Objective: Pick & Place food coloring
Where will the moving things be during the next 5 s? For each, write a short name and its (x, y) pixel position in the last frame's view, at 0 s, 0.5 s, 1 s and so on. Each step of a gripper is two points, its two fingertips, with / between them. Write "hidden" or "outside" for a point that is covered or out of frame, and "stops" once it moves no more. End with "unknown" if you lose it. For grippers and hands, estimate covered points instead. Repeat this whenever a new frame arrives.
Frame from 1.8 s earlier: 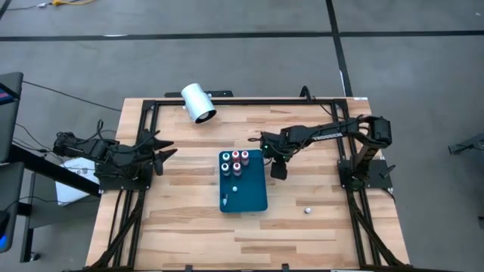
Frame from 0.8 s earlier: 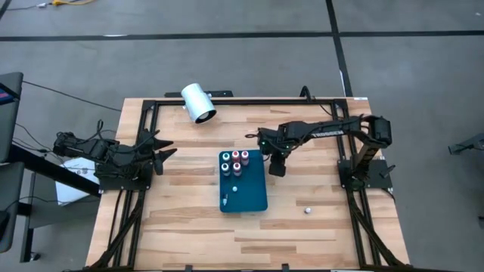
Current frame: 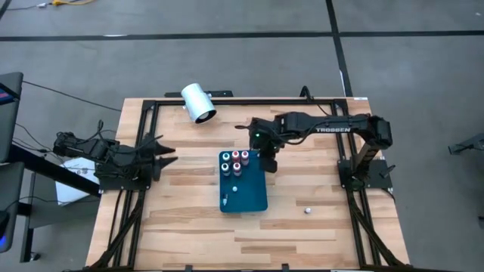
robot's right gripper: (260, 156)/(260, 154) (257, 158)/(257, 156) (252, 168)/(252, 165) (252, 166)/(252, 164) (252, 163)/(252, 161) (251, 170)/(251, 167) (251, 169)/(251, 167) (251, 166)/(251, 163) (250, 166)/(251, 162) (251, 166)/(251, 162) (268, 166)/(268, 161)

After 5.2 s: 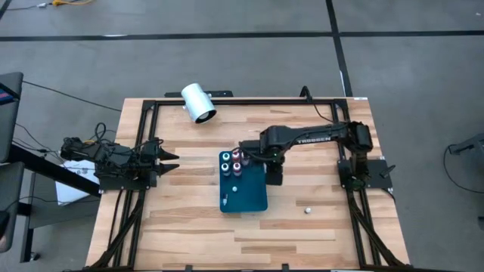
robot's right gripper: (275, 169)/(275, 165) (286, 173)/(287, 168) (305, 184)/(306, 179) (317, 203)/(317, 198) (312, 209)/(311, 204) (310, 212)/(310, 206) (308, 215)/(307, 210) (307, 217)/(306, 212) (307, 217)/(306, 212) (303, 212)/(303, 208) (298, 204)/(297, 201)

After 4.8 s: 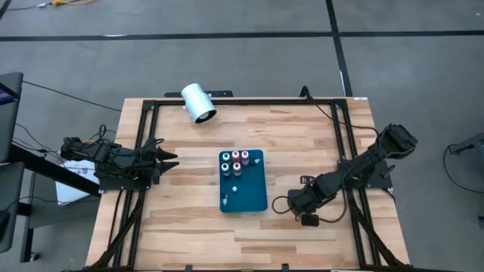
robot's right gripper: (302, 207)/(302, 204) (290, 199)/(289, 195) (273, 185)/(272, 181) (263, 176)/(262, 172) (262, 175)/(261, 171) (256, 174)/(256, 170) (248, 176)/(248, 173) (243, 185)/(243, 181) (246, 193)/(246, 190) (245, 193)/(245, 189) (247, 189)/(247, 185)

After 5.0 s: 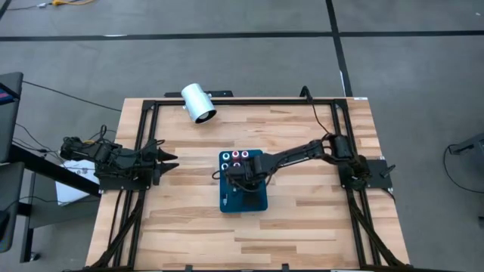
robot's left gripper: (178, 158)/(179, 164) (178, 158)/(179, 164) (178, 158)/(179, 164) (178, 158)/(179, 165) (178, 164)/(178, 170) (180, 162)/(179, 169) (178, 167)/(175, 174) (177, 170)/(173, 178) (175, 173)/(170, 181) (176, 175)/(172, 183) (184, 178)/(179, 186)
robot's right gripper: (247, 189)/(247, 185) (248, 189)/(248, 184) (248, 186)/(248, 181) (248, 181)/(248, 180) (247, 185)/(247, 184) (261, 178)/(261, 178) (278, 176)/(278, 176) (294, 164)/(294, 164) (311, 152)/(311, 152) (309, 164)/(309, 164) (308, 160)/(308, 160)

